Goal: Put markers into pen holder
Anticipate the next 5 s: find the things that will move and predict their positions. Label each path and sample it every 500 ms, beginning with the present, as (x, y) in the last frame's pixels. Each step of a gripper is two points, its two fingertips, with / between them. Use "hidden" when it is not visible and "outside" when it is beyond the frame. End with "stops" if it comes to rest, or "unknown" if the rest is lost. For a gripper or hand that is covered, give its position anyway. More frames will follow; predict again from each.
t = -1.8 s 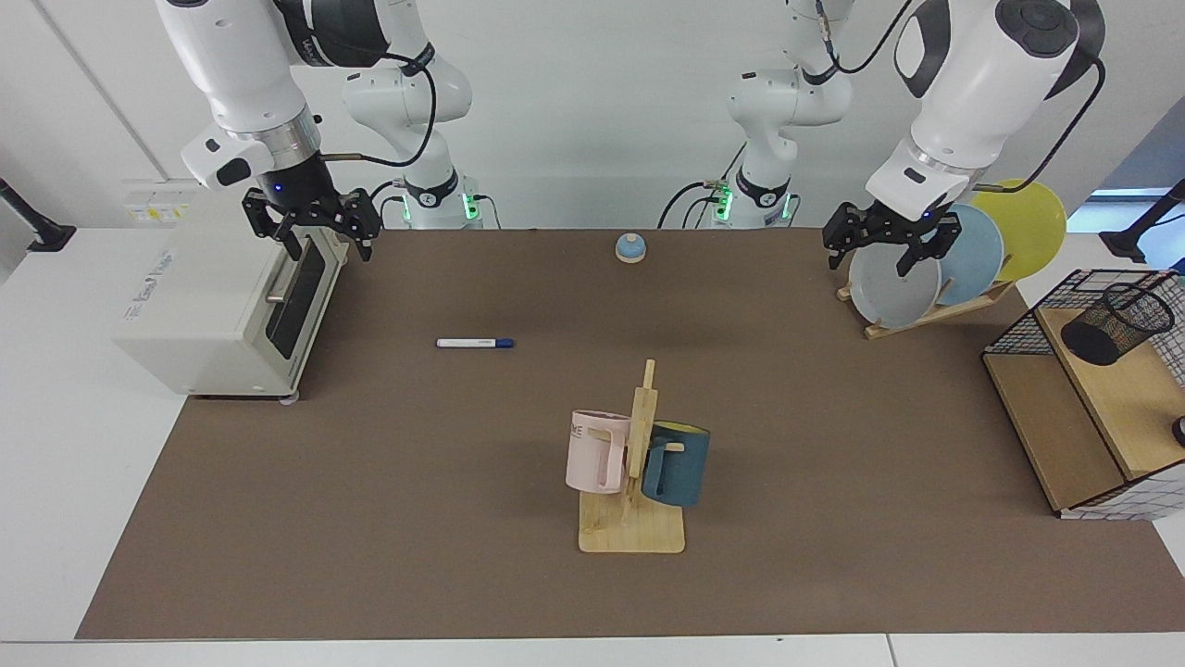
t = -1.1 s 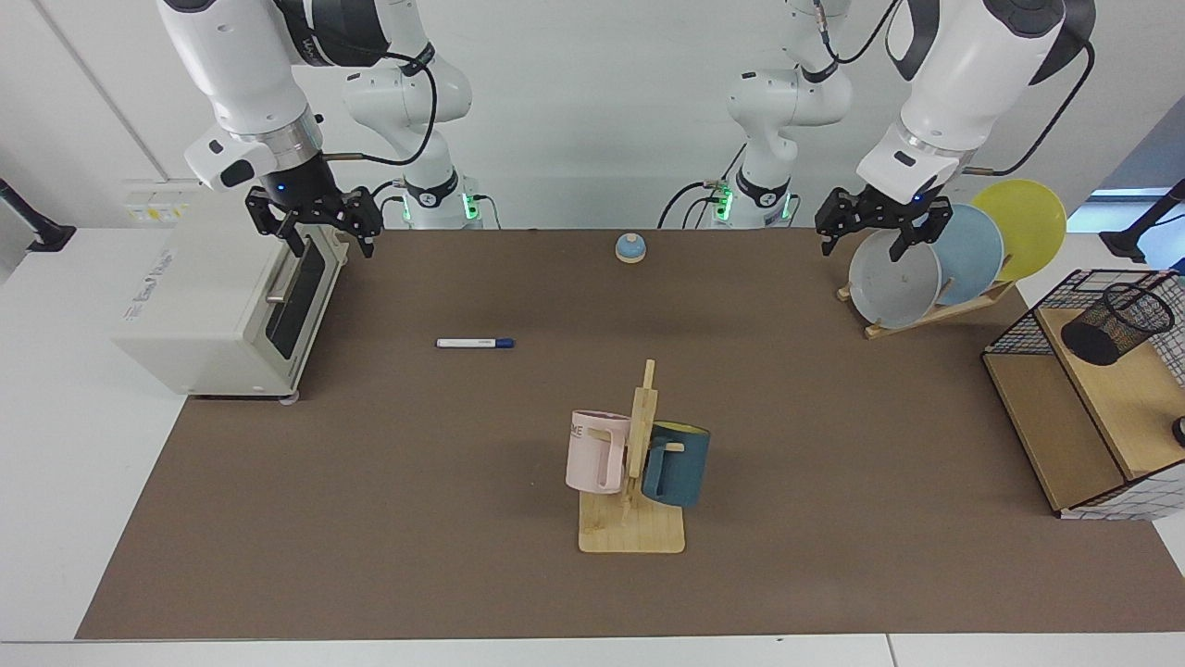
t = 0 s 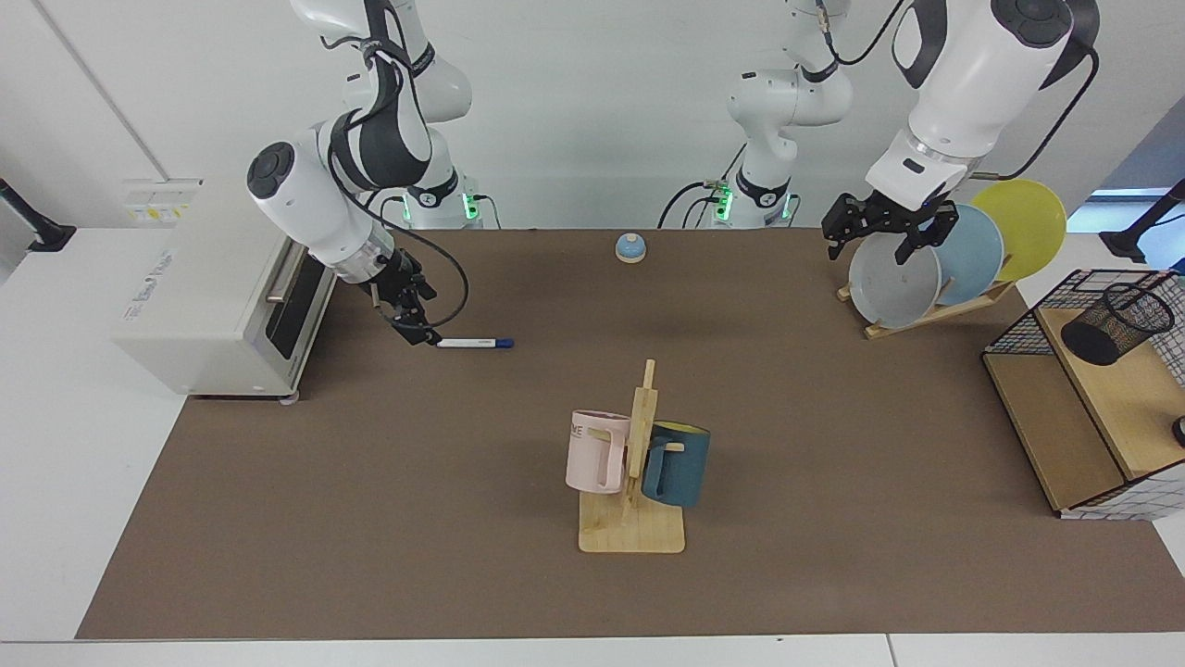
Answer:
white marker with blue cap: (476, 343) (476, 343) (476, 343) (476, 343) (476, 343) (476, 341) (478, 337) (493, 330) (522, 308) (575, 286) (641, 272)
robot's left gripper: (834, 257)/(897, 260) (845, 262)/(908, 266) (844, 263)/(907, 266) (842, 264)/(905, 268) (842, 265)/(904, 268) (843, 265)/(905, 269) (842, 264)/(905, 270) (842, 264)/(905, 272) (832, 259)/(894, 279) (811, 248)/(861, 287) (768, 248)/(792, 294)
robot's right gripper: (434, 300)/(438, 342) (450, 306)/(447, 348) (444, 313)/(444, 351) (450, 317)/(450, 354) (453, 318)/(455, 354) (456, 323)/(460, 357) (468, 334)/(471, 339) (485, 329)/(488, 334) (517, 304)/(519, 310) (562, 280)/(564, 287) (642, 269)/(643, 275)

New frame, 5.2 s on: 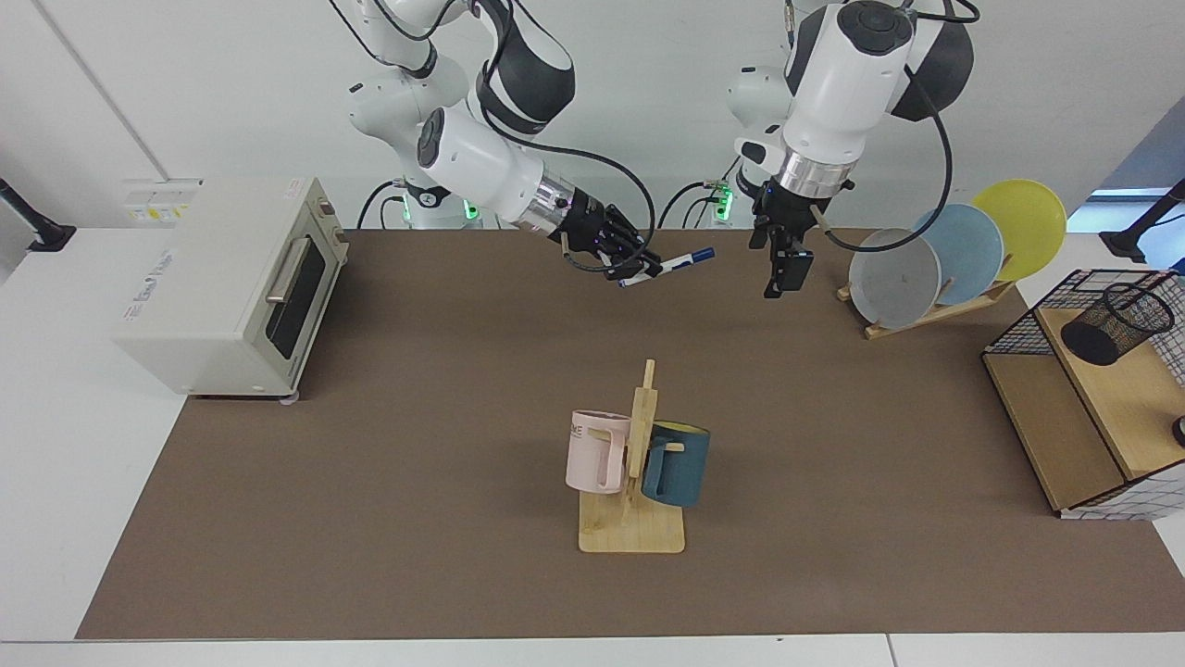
white marker with blue cap: (667, 269) (684, 264) (685, 265) (685, 265) (713, 268) (791, 278) (887, 279) (998, 259) (1105, 248) (1170, 254) (1179, 274)
robot's left gripper: (755, 250)/(771, 296) (726, 247)/(728, 290) (713, 254)/(712, 281) (707, 265)/(707, 273) (716, 267)/(716, 275) (789, 272)/(791, 280) (927, 272)/(930, 281) (1028, 244)/(1033, 253) (1155, 218)/(1164, 226) outside outside
robot's right gripper: (657, 265)/(658, 271) (675, 259)/(676, 266) (674, 261)/(675, 268) (675, 261)/(676, 267) (664, 260)/(668, 280) (573, 267)/(596, 299) (401, 279)/(447, 296) (337, 263)/(400, 260) (327, 257)/(391, 253) stops

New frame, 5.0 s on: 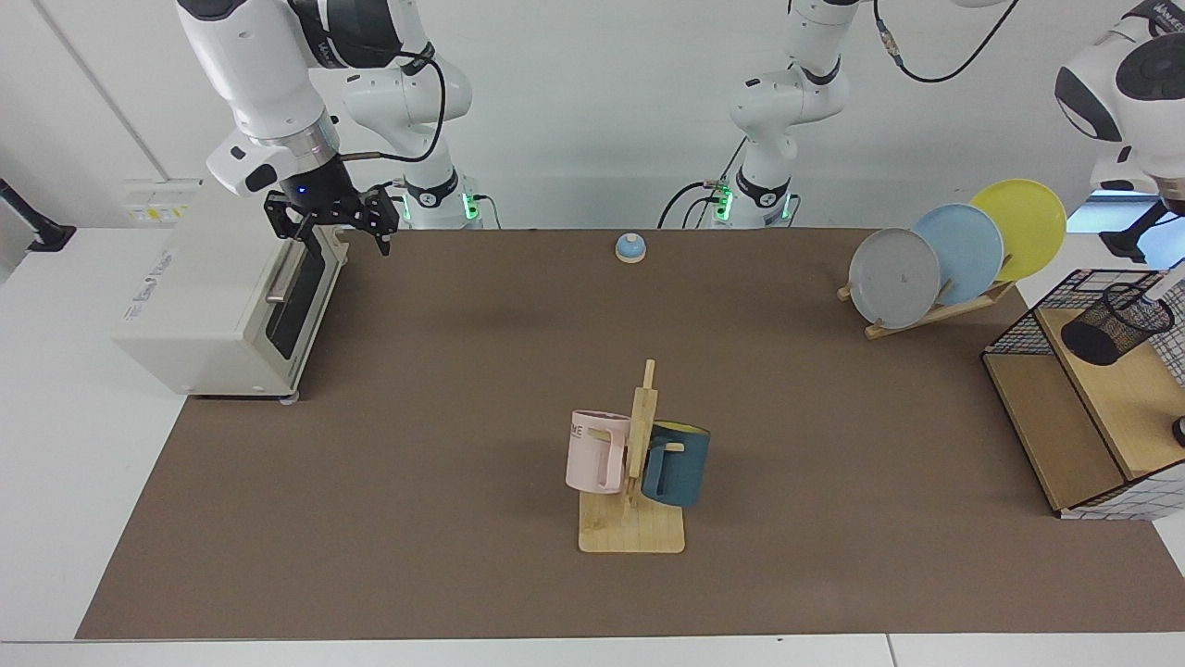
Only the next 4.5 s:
white marker with blue cap: (1179, 272) (1174, 295) (1161, 306) (1149, 315) stops
robot's left gripper: outside outside outside (1070, 280)/(1113, 327) (939, 286)/(996, 317) (870, 285)/(932, 297) (846, 291)/(905, 289) (866, 300)/(925, 296) (872, 266)/(934, 262) (845, 266)/(906, 264)

